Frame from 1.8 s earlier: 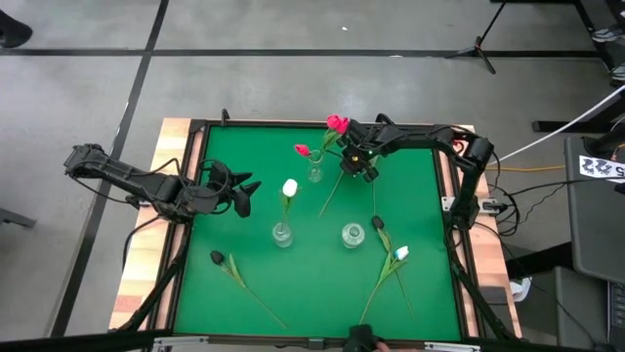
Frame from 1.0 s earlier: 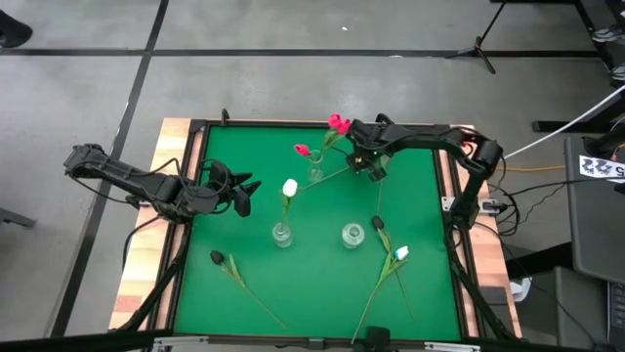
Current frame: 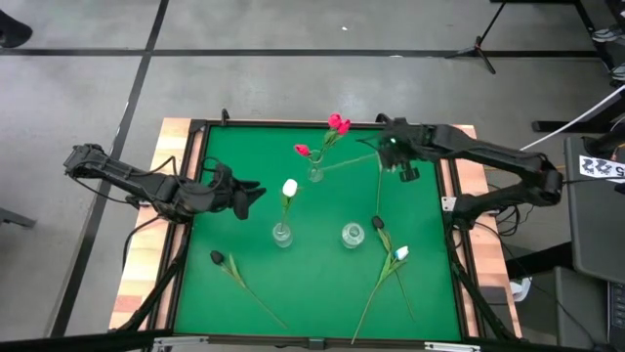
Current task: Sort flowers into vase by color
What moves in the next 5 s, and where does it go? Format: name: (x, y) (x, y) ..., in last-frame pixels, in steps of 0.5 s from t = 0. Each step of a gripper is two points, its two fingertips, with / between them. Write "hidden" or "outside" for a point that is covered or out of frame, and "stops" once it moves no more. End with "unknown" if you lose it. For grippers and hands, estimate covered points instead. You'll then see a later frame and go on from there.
white tulip with blue base: (384, 153) (365, 136) (332, 138) (285, 164) (274, 180) (271, 190) (269, 183) (265, 183) (264, 182) (265, 179) (266, 176)
robot's left gripper: (261, 184)/(267, 190) (250, 162)/(249, 167) (221, 150)/(207, 155) (223, 171)/(206, 174) (248, 197)/(235, 197) (261, 202)/(250, 200) (266, 203)/(256, 201) (264, 206)/(253, 204) (261, 207)/(257, 206) (260, 205)/(260, 205) (263, 198)/(263, 198)
robot's right gripper: (391, 150)/(390, 149) (384, 131)/(384, 131) (349, 125)/(349, 124) (299, 148)/(299, 147) (284, 164)/(283, 163) (281, 172)/(281, 171) (278, 167)/(277, 166) (273, 168)/(273, 167) (274, 167)/(273, 166) (274, 165)/(273, 164) (281, 168)/(274, 160)

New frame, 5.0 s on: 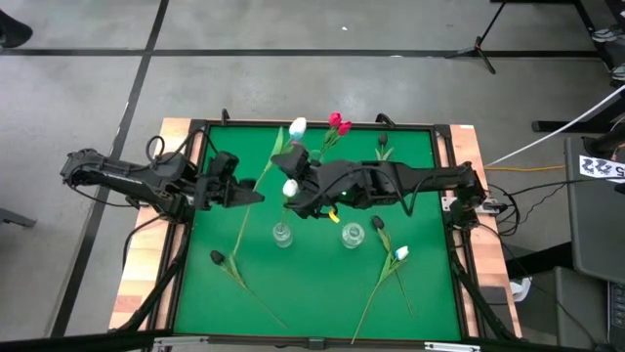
white tulip with blue base: (266, 176) (248, 158) (246, 182) (245, 192) (257, 198) (269, 199) (268, 198) (267, 198) (272, 207) stops
robot's left gripper: (263, 198)/(263, 198) (267, 189)/(267, 189) (264, 187)/(264, 187) (282, 212)/(282, 212) (282, 206)/(282, 206) (280, 210)/(280, 210) (279, 205)/(279, 205) (282, 209)/(282, 209) (286, 218)/(286, 218) (286, 221)/(286, 221) (283, 221)/(284, 223)
robot's right gripper: (281, 168)/(274, 160) (332, 150)/(335, 130) (347, 159)/(349, 137) (365, 165)/(366, 143) (366, 167)/(368, 145) (366, 167)/(368, 144) (366, 167)/(368, 145) (367, 166)/(369, 144) (367, 166)/(369, 144) (364, 170)/(366, 147) (364, 173)/(365, 151)

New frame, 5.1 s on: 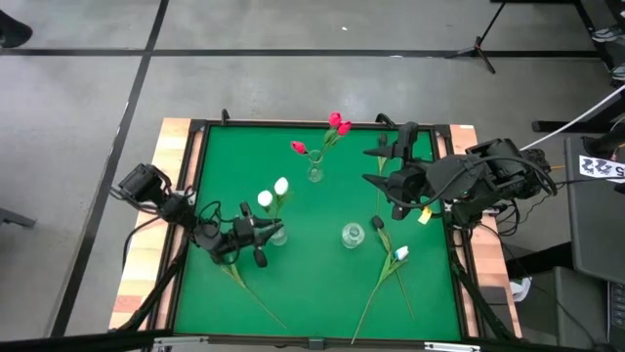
white tulip with blue base: (271, 212) (261, 205) stops
white tulip with blue base: (381, 284) (381, 284) (381, 284) (381, 284) (381, 284) (381, 284) (381, 285) (381, 286) (381, 286) (377, 278) (363, 239)
robot's left gripper: (282, 221)/(283, 226) (275, 215)/(281, 231) (270, 213)/(276, 231) (259, 208)/(266, 224) (254, 213)/(258, 228) (256, 222)/(257, 235) (256, 225)/(257, 238) (256, 225)/(258, 237) (257, 232)/(257, 240) (258, 238)/(256, 244) (257, 245)/(255, 251)
robot's right gripper: (363, 175)/(364, 153) (367, 178)/(367, 156) (368, 177)/(368, 155) (387, 224)/(383, 205) (390, 273)/(379, 260) (381, 282)/(367, 273) (382, 284)/(368, 276) (386, 285)/(374, 277) (378, 280)/(377, 279) (376, 270)/(375, 269) (363, 231)/(363, 230)

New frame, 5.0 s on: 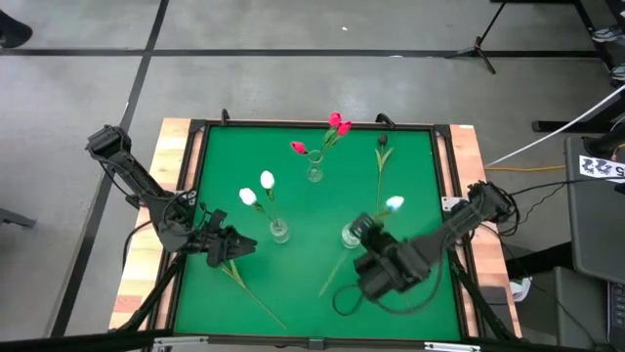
white tulip with blue base: (363, 239) (345, 220) (327, 201) (309, 182) (305, 183) (299, 186) (290, 191) (287, 196) (284, 200) stops
robot's right gripper: (363, 231)/(363, 230) (331, 182)/(330, 182) (314, 174)/(313, 173) (309, 178)/(308, 178) (303, 181)/(301, 181) (298, 184)/(297, 184) (287, 192)/(286, 192) (283, 202)/(282, 202) (281, 209)/(279, 209) (287, 206)/(277, 208) (290, 208)/(276, 208)

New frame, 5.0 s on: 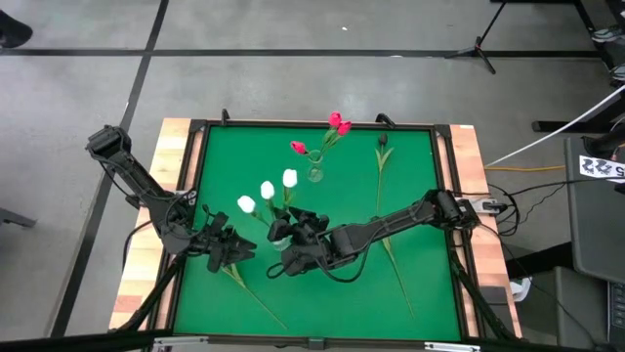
robot's left gripper: (257, 248)/(255, 256) (258, 246)/(256, 254) (259, 244)/(258, 250) (261, 240)/(261, 246) (261, 240)/(261, 245) (248, 270)/(244, 274) (269, 272)/(269, 278) (284, 276)/(287, 280) (291, 270)/(295, 273) stops
robot's right gripper: (290, 208)/(276, 208) (297, 217)/(282, 213) (329, 234)/(326, 220) (346, 221)/(350, 202) (377, 172)/(389, 157) (366, 188)/(378, 176) (371, 177)/(384, 167) (378, 174)/(390, 164) (376, 177)/(389, 170) (377, 183)/(386, 178) (380, 181)/(380, 181)

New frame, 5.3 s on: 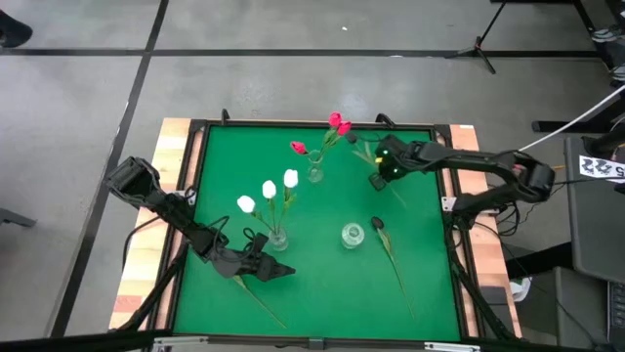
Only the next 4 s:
black tulip: (373, 164) (380, 160) (386, 155) (387, 170) (385, 197) (383, 218) (383, 217) (379, 220) (377, 232)
robot's left gripper: (291, 270)/(295, 272) (296, 273)/(292, 276) (315, 281)/(309, 297) (327, 267)/(327, 289) (351, 249)/(360, 268) (364, 239)/(372, 256) (366, 237)/(375, 254) (370, 237)/(377, 254) (373, 246)/(375, 251)
robot's right gripper: (378, 174)/(379, 174) (390, 154)/(390, 154) (390, 166)/(390, 166) (387, 192)/(387, 192) (384, 226)/(384, 226) (378, 241)/(378, 241) (375, 243)/(375, 243) stops

